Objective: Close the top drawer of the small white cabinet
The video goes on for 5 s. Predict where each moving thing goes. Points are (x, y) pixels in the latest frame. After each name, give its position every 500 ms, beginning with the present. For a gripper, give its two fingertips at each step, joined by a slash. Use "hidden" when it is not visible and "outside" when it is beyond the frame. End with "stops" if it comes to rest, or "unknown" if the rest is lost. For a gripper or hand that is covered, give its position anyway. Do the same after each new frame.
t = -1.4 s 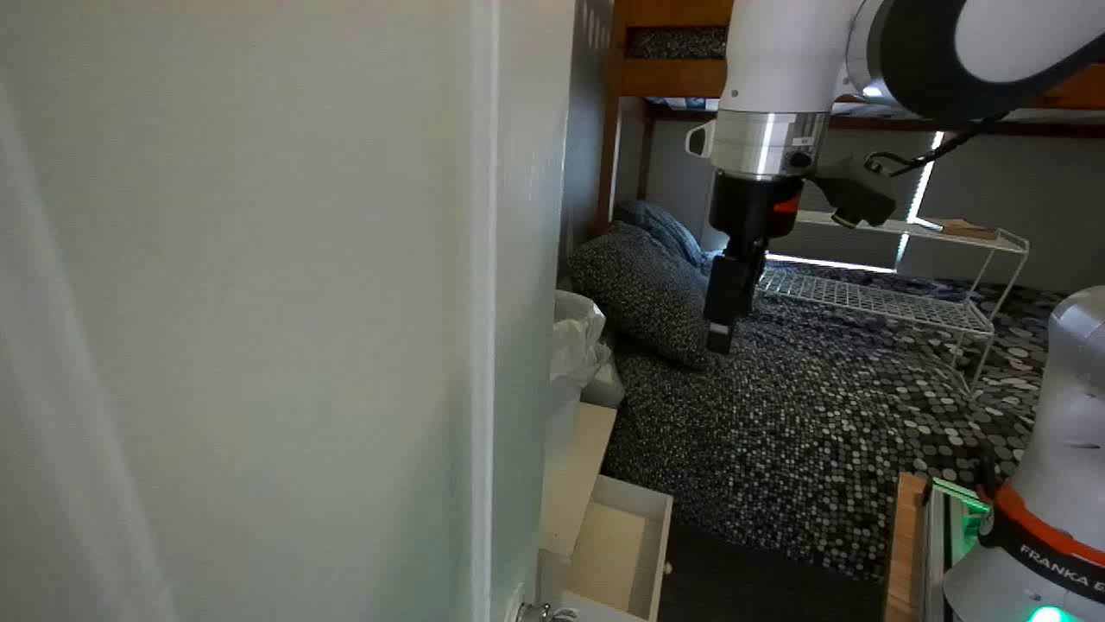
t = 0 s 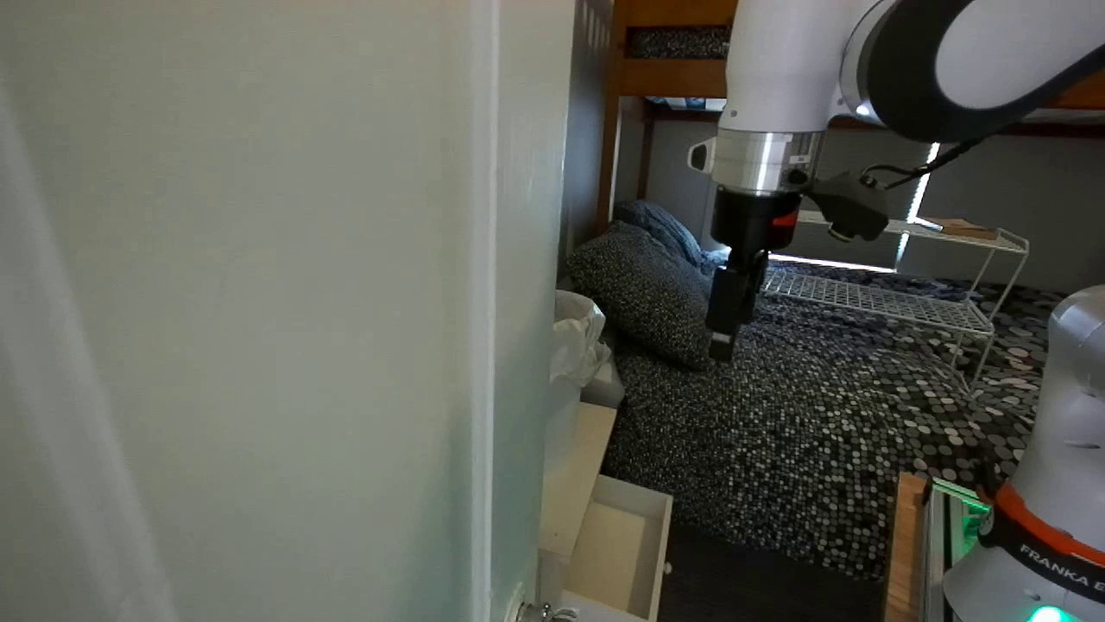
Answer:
gripper: (739, 321)/(721, 355) (767, 371)/(763, 405) (757, 363)/(757, 393) (751, 391)/(751, 422) (758, 437)/(758, 469) (755, 439)/(753, 470) (760, 485)/(756, 519) (753, 521)/(748, 557) (726, 541)/(720, 577) (707, 550)/(701, 586) (674, 547)/(666, 582)

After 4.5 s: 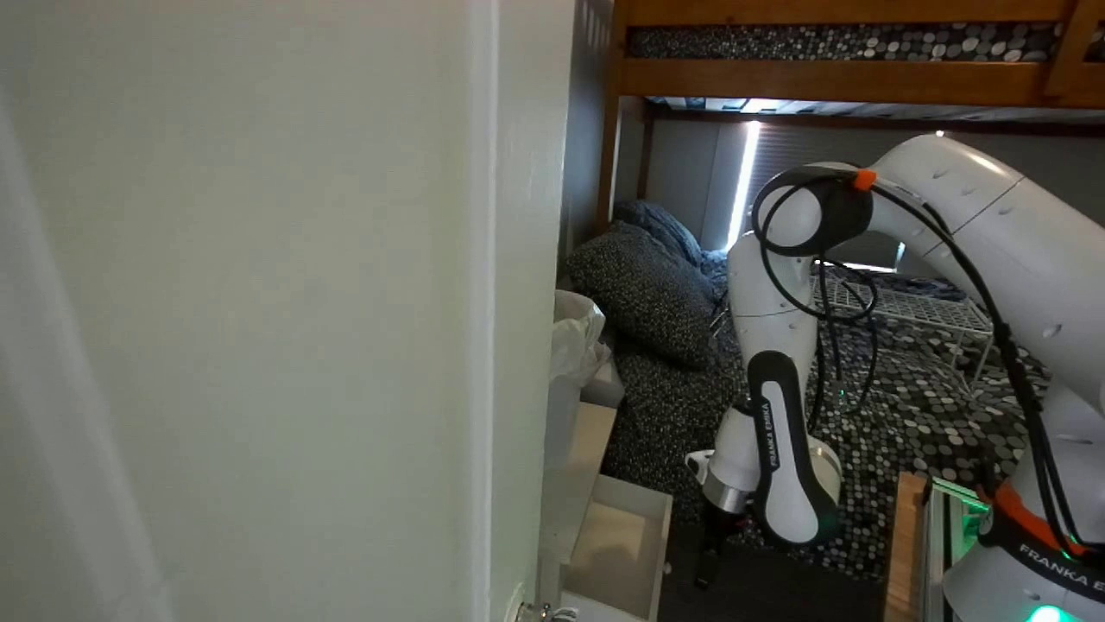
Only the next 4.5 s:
white drawer with knob: (611, 556) (611, 556) (606, 555) (589, 550) (579, 547) (568, 544) (557, 541) stops
gripper: (705, 550)/(699, 586) (673, 547)/(666, 582) (668, 551)/(660, 586) (638, 532)/(630, 565) (635, 531)/(627, 564) (621, 528)/(611, 562) (595, 526)/(582, 559) (609, 539)/(594, 571) (641, 544)/(626, 576) (667, 482)/(652, 511)

